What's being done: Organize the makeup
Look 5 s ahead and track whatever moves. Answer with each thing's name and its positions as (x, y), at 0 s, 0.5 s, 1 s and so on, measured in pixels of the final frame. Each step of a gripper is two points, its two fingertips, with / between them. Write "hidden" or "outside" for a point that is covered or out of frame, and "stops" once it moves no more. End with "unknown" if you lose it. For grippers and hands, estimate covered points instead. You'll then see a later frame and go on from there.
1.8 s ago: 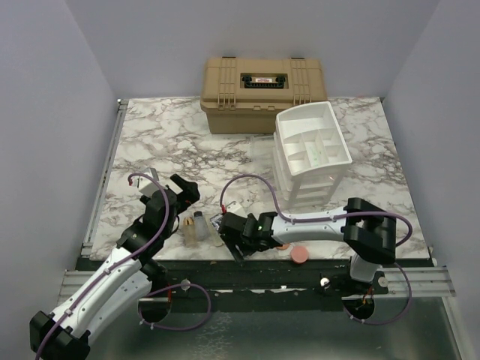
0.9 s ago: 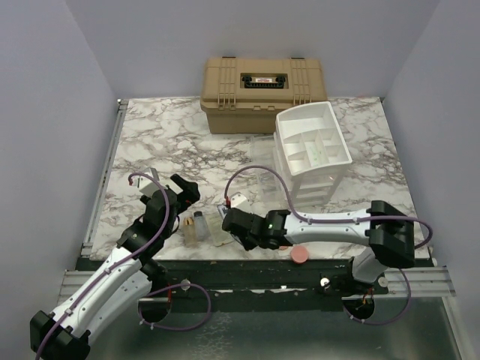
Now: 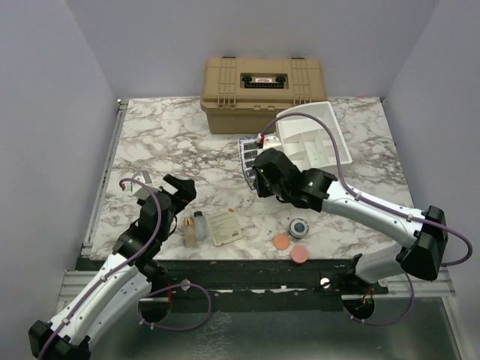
card of black hairpins: (251, 163) (261, 161) hidden hidden (268, 172) stops
robot's left gripper: (173, 195)/(192, 181) (184, 198)/(205, 186) (186, 196)/(206, 185) (185, 196)/(206, 185) (186, 196)/(206, 185) (187, 195)/(207, 184) (187, 195)/(207, 184) (187, 195)/(207, 184) (174, 190)/(191, 177) (161, 193)/(178, 178) (160, 194)/(177, 179)
robot's right gripper: (255, 183)/(256, 183) (271, 181)/(273, 180) (277, 179)/(279, 179) (268, 182)/(278, 178) (268, 171)/(274, 169) (268, 161)/(273, 160) (266, 164)/(271, 162) (252, 160)/(263, 154) (224, 219)/(238, 209) (224, 232)/(239, 222) (227, 236)/(243, 227)

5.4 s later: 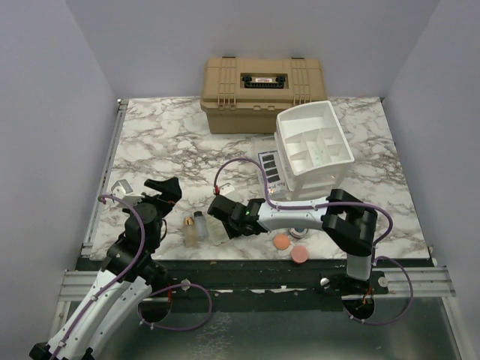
cream sachet with orange marks: (222, 227) (221, 227) (221, 227) (222, 227) (222, 227) (222, 228) (223, 229) (225, 227) (228, 223) stops
robot's left gripper: (159, 194)/(175, 178) (161, 195)/(177, 179) (167, 196)/(185, 181) (152, 197)/(169, 181) (150, 198)/(167, 182) (150, 199)/(167, 182) (151, 198)/(169, 182) (150, 198)/(168, 182) (140, 201)/(158, 183) (140, 202)/(158, 184) (150, 198)/(169, 182)
robot's right gripper: (231, 232)/(237, 228) (234, 229)/(234, 229) (226, 232)/(240, 223) (212, 236)/(230, 221) (225, 234)/(238, 225) (233, 228)/(233, 228) (240, 230)/(242, 228) (215, 247)/(225, 232) (215, 243)/(220, 233) (222, 237)/(222, 237) (223, 228)/(226, 225)

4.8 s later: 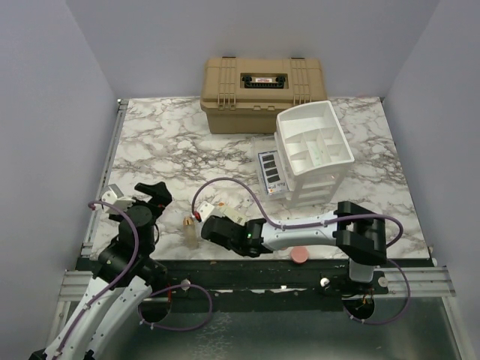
cream sachet with orange marks: (230, 219) (226, 220) (225, 221) (225, 221) (226, 221) (227, 222) (228, 218) (223, 203) (230, 190) (252, 161) (262, 159)
robot's left gripper: (144, 200)/(162, 183) (161, 191)/(186, 180) (199, 178)/(220, 177) (209, 196)/(227, 197) (218, 203)/(235, 206) (221, 204)/(236, 207) (219, 203)/(236, 206) (197, 155)/(221, 155) (185, 152)/(210, 149) (206, 161)/(226, 159) (234, 171)/(251, 170)
robot's right gripper: (224, 231)/(224, 231) (230, 234)/(241, 224) (231, 230)/(246, 227) (227, 235)/(240, 240) (230, 233)/(236, 240) (231, 234)/(233, 237) (241, 230)/(241, 230) (236, 211)/(236, 211) (234, 170)/(234, 170) (258, 148)/(258, 148) (277, 142)/(277, 142)

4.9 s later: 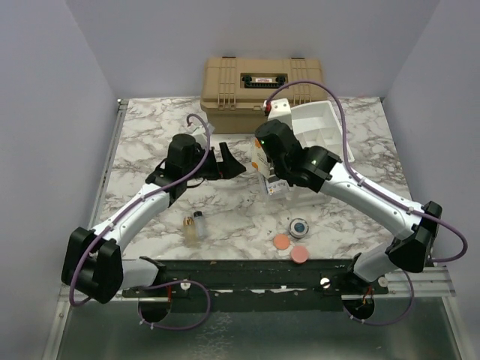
robot's left gripper: (227, 169)/(245, 168) (240, 173)/(255, 172) (220, 169)/(236, 166) stops
robot's right gripper: (276, 142)/(276, 142) (266, 153)/(266, 153) (249, 159)/(249, 159) (256, 159)/(256, 159) (261, 161)/(262, 161) (265, 200)/(277, 195) (280, 241)/(300, 237) (290, 253)/(312, 252) (294, 255)/(310, 254) (287, 247)/(301, 245) (275, 241)/(289, 237)

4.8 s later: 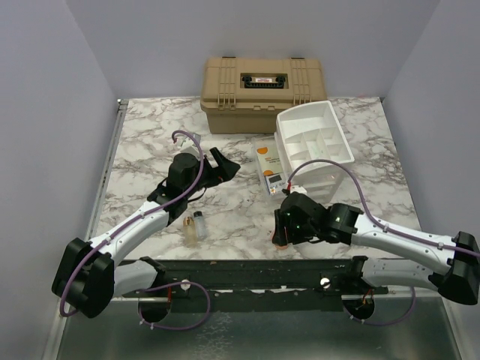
robot's left gripper: (221, 171)/(239, 165) (216, 169)/(234, 163) (195, 166)/(213, 157) (195, 168)/(213, 159) (196, 169)/(214, 159) (198, 170)/(216, 161) (202, 170)/(219, 161) (225, 167)/(240, 160) (229, 165)/(244, 159) stops
robot's right gripper: (275, 239)/(289, 236) (254, 226)/(268, 220) (244, 190)/(259, 183) (264, 170)/(278, 165) (264, 172)/(278, 166) (261, 173)/(280, 165) (268, 170)/(277, 167) (268, 177)/(276, 173) (271, 176)/(274, 175) (271, 175)/(273, 174) (274, 186)/(290, 179)

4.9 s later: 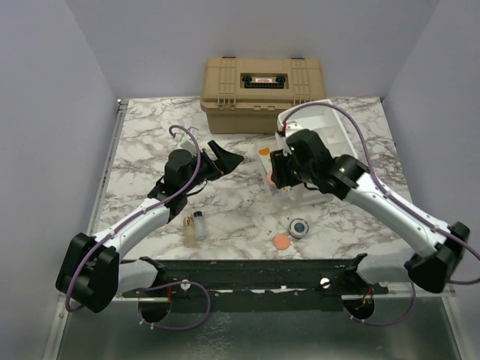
round orange puff: (281, 241) (281, 241) (281, 241) (281, 241) (281, 241) hidden hidden hidden hidden (283, 216) hidden
robot's left gripper: (228, 163)/(243, 157) (227, 164)/(242, 158) (227, 164)/(242, 159) (227, 165)/(242, 159) (227, 165)/(242, 159) (226, 166)/(241, 160) (226, 166)/(241, 160) (226, 166)/(241, 160) (220, 163)/(235, 156) (211, 162)/(228, 155) (212, 166)/(229, 159)
robot's right gripper: (272, 177)/(286, 172) (285, 226)/(306, 222) (294, 230)/(316, 231) (289, 231)/(311, 233) (273, 247)/(294, 244) (273, 247)/(289, 245) (267, 241)/(285, 240) (268, 236)/(279, 235) (252, 210)/(263, 207) (270, 206)/(281, 203) (270, 220)/(280, 215)

